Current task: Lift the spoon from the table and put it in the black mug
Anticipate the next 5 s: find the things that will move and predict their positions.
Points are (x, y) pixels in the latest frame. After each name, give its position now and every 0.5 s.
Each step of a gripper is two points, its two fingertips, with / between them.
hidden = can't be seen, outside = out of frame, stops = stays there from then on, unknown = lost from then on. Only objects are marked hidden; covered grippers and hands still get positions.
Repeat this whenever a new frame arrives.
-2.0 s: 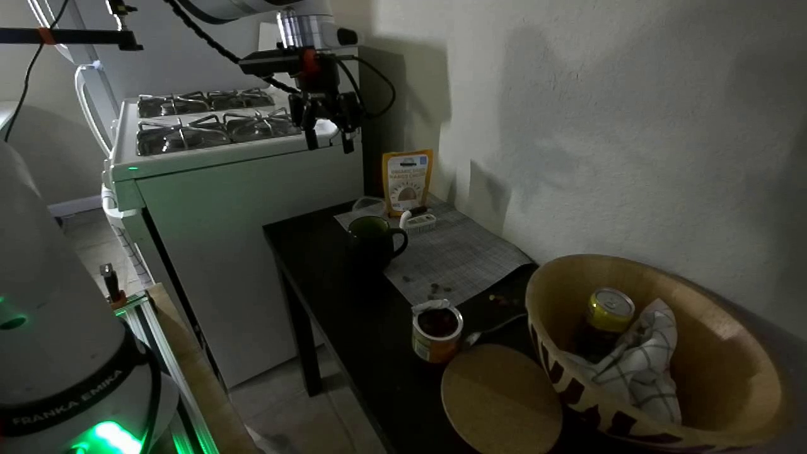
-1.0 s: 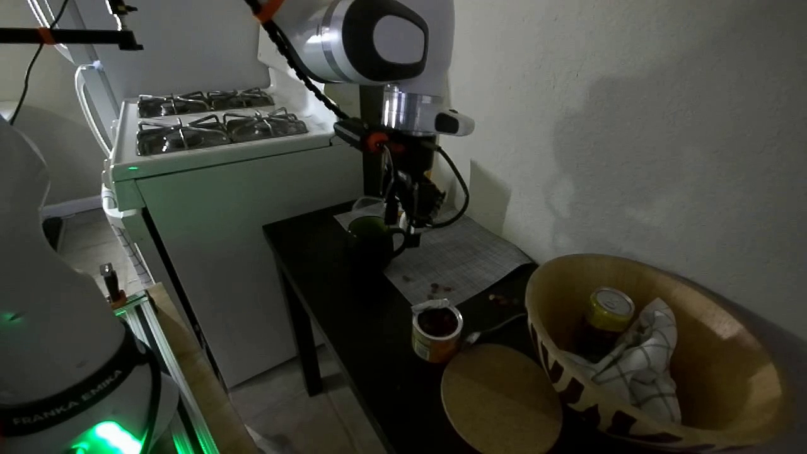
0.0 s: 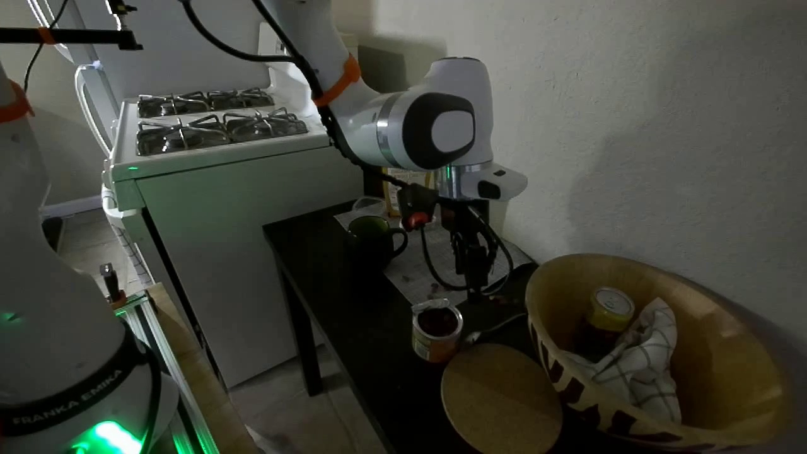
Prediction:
metal spoon: (494, 328) (494, 328) (494, 328) (494, 328) (494, 328) (494, 327) (493, 322) (494, 319) (497, 292) (482, 238) (457, 204)
gripper: (475, 299)/(462, 273) (484, 327)/(476, 299) (478, 331)/(472, 303) (489, 336)/(482, 306) (491, 337)/(486, 314) (484, 334)/(481, 314) (483, 329)/(482, 317) (482, 323)/(482, 322) (498, 303)/(497, 301) (469, 244)/(468, 243) (446, 219)/(445, 217)

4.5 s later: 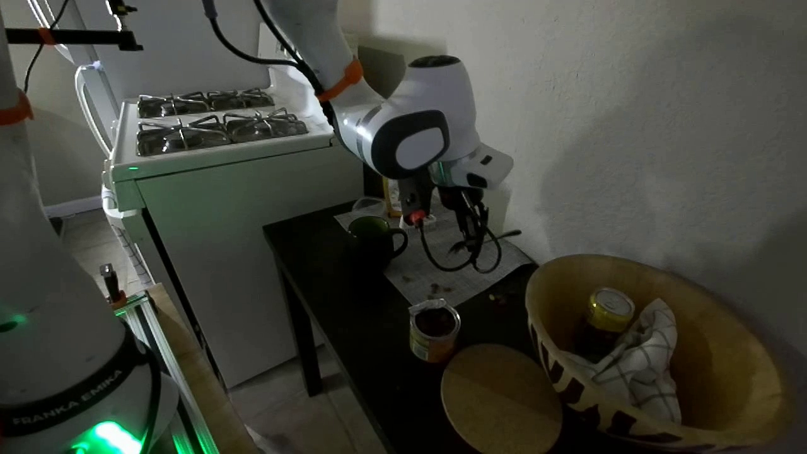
metal spoon: (484, 241) (457, 206) (459, 187) (414, 177) (406, 193) (413, 191) (433, 156) (455, 157) (478, 189) (481, 198) (471, 149)
gripper: (472, 248)/(471, 246) (445, 218)/(444, 217) (449, 199)/(448, 198) (401, 182)/(400, 181) (388, 206)/(387, 205) (405, 205)/(404, 204) (428, 166)/(426, 164) (455, 162)/(453, 160) (476, 210)/(475, 209) (472, 212)/(471, 211) (465, 167)/(465, 166)

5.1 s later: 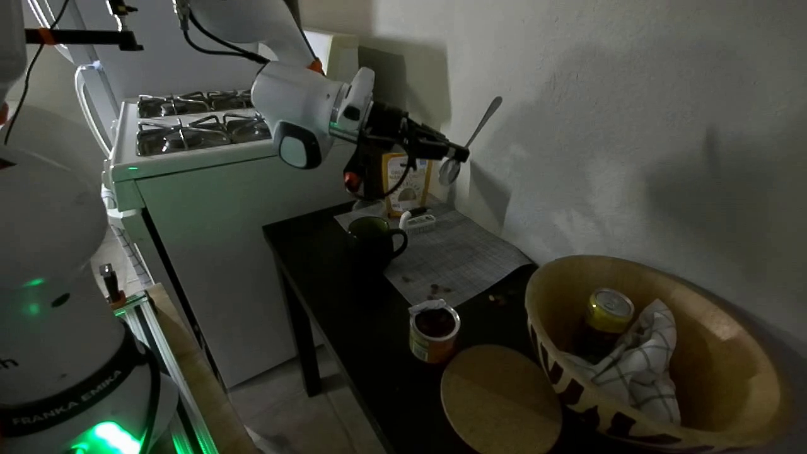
metal spoon: (469, 141) (428, 120) (404, 137) (395, 153) (388, 169) (381, 186) (381, 188) (381, 188) (383, 191) (384, 194) (383, 201)
gripper: (467, 156)/(466, 155) (427, 132)/(426, 131) (399, 151)/(399, 150) (397, 160)/(397, 159) (387, 180)/(387, 179) (379, 195)/(379, 194) (379, 198)/(379, 197) (379, 198)/(379, 197) (382, 203)/(382, 202) stops

